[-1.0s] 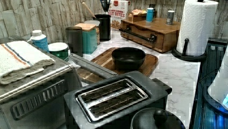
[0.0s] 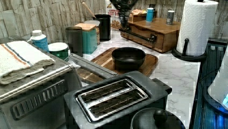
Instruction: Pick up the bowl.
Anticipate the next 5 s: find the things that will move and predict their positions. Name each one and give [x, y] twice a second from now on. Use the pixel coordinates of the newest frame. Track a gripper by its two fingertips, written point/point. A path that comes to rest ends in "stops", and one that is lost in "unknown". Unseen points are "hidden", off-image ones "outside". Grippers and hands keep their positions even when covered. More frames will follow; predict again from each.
black bowl: [129, 58] [129, 58] [129, 58] [129, 58] [129, 58] [129, 58] [129, 58] [129, 58] [128, 53] [131, 49] [118, 32]
black robot gripper: [123, 28]/[125, 28] [134, 25]/[147, 25] [135, 26]/[153, 27] [137, 39]/[155, 41] [138, 49]/[155, 51] [139, 53]/[153, 55] [140, 56]/[151, 59] [140, 58]/[149, 62] [142, 54]/[144, 56] [145, 48]/[148, 49] [132, 29]/[135, 30]

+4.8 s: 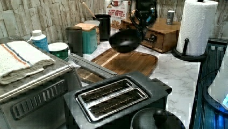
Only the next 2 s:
black bowl: [126, 41] [107, 19] [97, 11] [101, 22] [104, 27]
black robot gripper: [140, 38]/[143, 39] [120, 16]/[123, 17] [109, 7]/[112, 8] [112, 17]/[114, 17] [115, 21]/[117, 22]

